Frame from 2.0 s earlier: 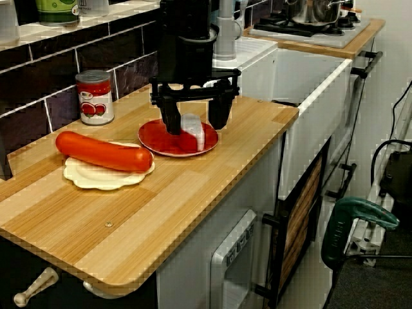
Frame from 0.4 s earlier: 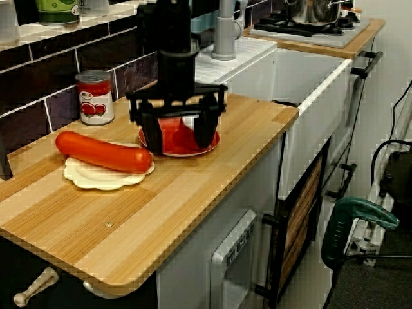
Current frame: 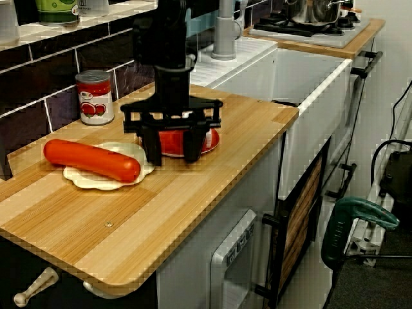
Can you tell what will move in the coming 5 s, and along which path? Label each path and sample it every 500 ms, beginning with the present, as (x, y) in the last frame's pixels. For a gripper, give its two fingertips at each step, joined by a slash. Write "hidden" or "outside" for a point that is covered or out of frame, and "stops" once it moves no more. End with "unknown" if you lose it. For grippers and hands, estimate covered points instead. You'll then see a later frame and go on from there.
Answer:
red plate: (179, 136) (179, 136) (189, 133) (212, 126) (236, 120) stops
red and white toy sushi: (193, 131) (190, 132) (197, 130) (218, 125) (240, 120) stops
red toy sausage: (92, 160) (91, 154) (89, 151) (86, 151) (82, 150) stops
cream scalloped plate: (109, 166) (100, 165) (94, 165) (90, 164) (86, 164) stops
black robot gripper: (155, 164)/(191, 160) (152, 167)/(170, 166) (156, 164)/(163, 163) (171, 150)/(178, 150) (187, 136)/(194, 136) (181, 143)/(188, 142) (174, 149)/(182, 148) (179, 153)/(198, 151) (191, 156)/(228, 152) (209, 153)/(246, 150) (229, 147)/(255, 145)

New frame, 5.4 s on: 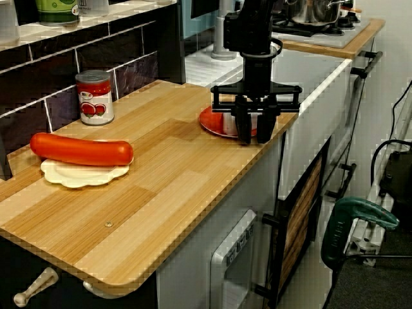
red plate: (236, 120) (236, 113) (235, 106) (219, 103) (217, 103) (218, 103) (218, 103) (219, 103) (219, 103) (223, 101) (239, 91)
red and white toy sushi: (241, 120) (239, 117) (236, 113) (221, 105) (218, 101) (218, 100) (218, 100) (218, 100) (219, 100) (221, 98) (230, 90)
black robot gripper: (245, 142)/(262, 142) (247, 142)/(258, 142) (248, 142)/(255, 142) (232, 130)/(239, 130) (222, 119)/(229, 118) (215, 112)/(221, 111) (211, 121)/(218, 120) (206, 125)/(213, 124) (200, 124)/(206, 124) (196, 122)/(202, 122) (200, 108)/(207, 108)

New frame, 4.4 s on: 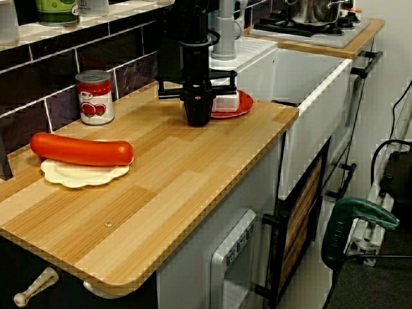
red plate: (220, 103) (236, 93) hidden hidden hidden hidden hidden hidden hidden hidden hidden
red and white toy sushi: (219, 100) (229, 92) hidden hidden hidden hidden hidden hidden hidden hidden hidden
black robot gripper: (195, 124)/(202, 124) (199, 111)/(206, 111) (201, 104)/(209, 103) (202, 98)/(212, 96) (200, 98)/(214, 94) (192, 105)/(213, 99) (184, 112)/(212, 103) (173, 119)/(206, 108) (149, 122)/(181, 111) (125, 125)/(156, 115) (108, 134)/(138, 120)

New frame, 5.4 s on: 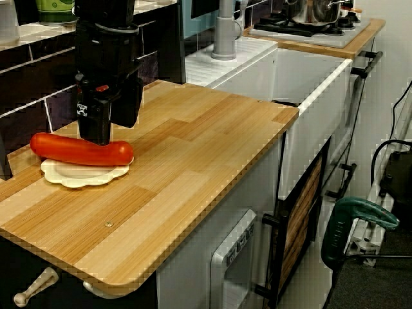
red toy sausage: (82, 151) (82, 151) (82, 151) (83, 150) (85, 150) (90, 147) (100, 147) (102, 164) (108, 164) (106, 165) (104, 166)
black robot gripper: (97, 142)/(124, 125) (92, 151)/(117, 132) (86, 159)/(110, 138) (86, 160)/(108, 141) (89, 160)/(109, 144) (94, 156)/(112, 142) (110, 138)/(129, 125) (130, 114)/(151, 103) (126, 111)/(156, 96) (111, 127)/(144, 113) (96, 143)/(132, 129)

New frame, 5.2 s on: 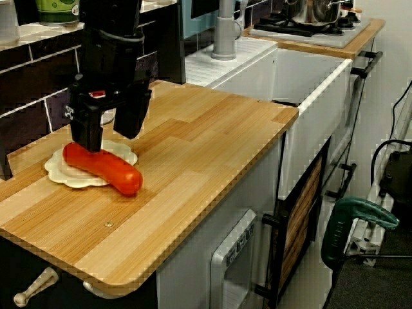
red toy sausage: (103, 167) (104, 167) (104, 168) (105, 169) (111, 149) (118, 124) (134, 101) (164, 79) (194, 57) (203, 71) (212, 85)
black robot gripper: (89, 149)/(127, 136) (90, 159)/(124, 145) (91, 169)/(122, 154) (92, 179)/(120, 163) (98, 161)/(125, 147) (105, 136)/(133, 124) (120, 112)/(149, 102) (149, 89)/(178, 82) (178, 66)/(206, 61) (188, 79)/(215, 75) (198, 92)/(225, 89)

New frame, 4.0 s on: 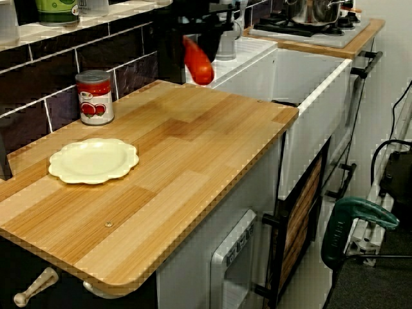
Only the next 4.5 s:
red toy sausage: (194, 57) (203, 71) (212, 85) (221, 99) (222, 105) (220, 108) (226, 108) (234, 106) (238, 106) (237, 106)
black robot gripper: (178, 66)/(206, 61) (188, 79)/(215, 75) (198, 92)/(225, 89) (208, 104)/(234, 103) (204, 105)/(235, 102) (198, 103)/(233, 99) (176, 107)/(214, 102) (151, 114)/(191, 107) (127, 125)/(168, 116) (103, 141)/(145, 133)

